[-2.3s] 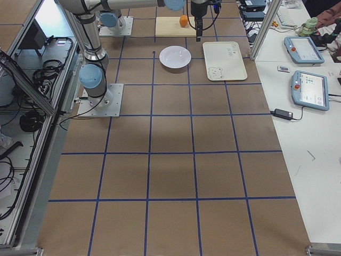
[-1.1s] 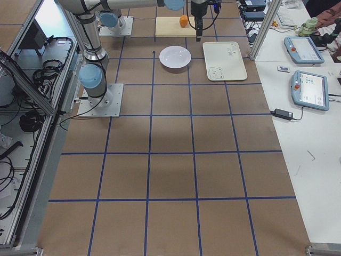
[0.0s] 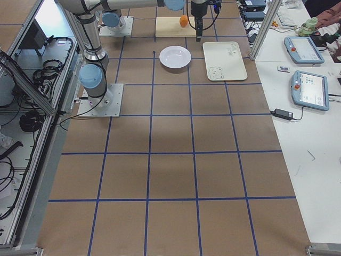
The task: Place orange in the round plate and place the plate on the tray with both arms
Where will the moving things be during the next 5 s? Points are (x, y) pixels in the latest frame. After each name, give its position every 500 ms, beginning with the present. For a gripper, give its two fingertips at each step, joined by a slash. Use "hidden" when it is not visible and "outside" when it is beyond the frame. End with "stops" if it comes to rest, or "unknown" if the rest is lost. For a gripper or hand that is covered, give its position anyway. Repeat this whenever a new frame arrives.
orange: (183, 21) (183, 21) (183, 22) (183, 26) (183, 31) (181, 38) (178, 48) (175, 56) (175, 56) (175, 56) hidden
left gripper: outside outside (183, 23)/(184, 20) (183, 29)/(184, 25) (183, 34)/(184, 30) (182, 41)/(183, 36) (181, 47)/(181, 43) (179, 51)/(180, 46) (184, 28)/(184, 24) (188, 10)/(188, 6) outside
right gripper: (198, 42)/(198, 37) (198, 42)/(198, 37) (198, 42)/(198, 37) (198, 42)/(198, 37) (198, 42)/(198, 37) (198, 43)/(198, 38) (198, 44)/(198, 40) (197, 47)/(197, 43) (189, 58)/(190, 53) (182, 67)/(183, 63) (174, 71)/(175, 66)

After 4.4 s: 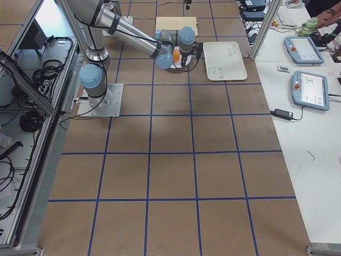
orange: (175, 56) hidden hidden hidden (182, 52) hidden hidden hidden (231, 58) stops
white round plate: (175, 57) (175, 57) (176, 57) (178, 55) (181, 54) (199, 53) (217, 53) (222, 57) (225, 59) stops
right gripper: (183, 67)/(184, 62) (176, 71)/(176, 65) (172, 72)/(172, 67) (174, 70)/(174, 66) (176, 68)/(176, 65) (194, 67)/(195, 64) (212, 67)/(213, 64) (216, 70)/(217, 67) (220, 72)/(221, 69) (217, 65)/(218, 60) (206, 47)/(208, 42)

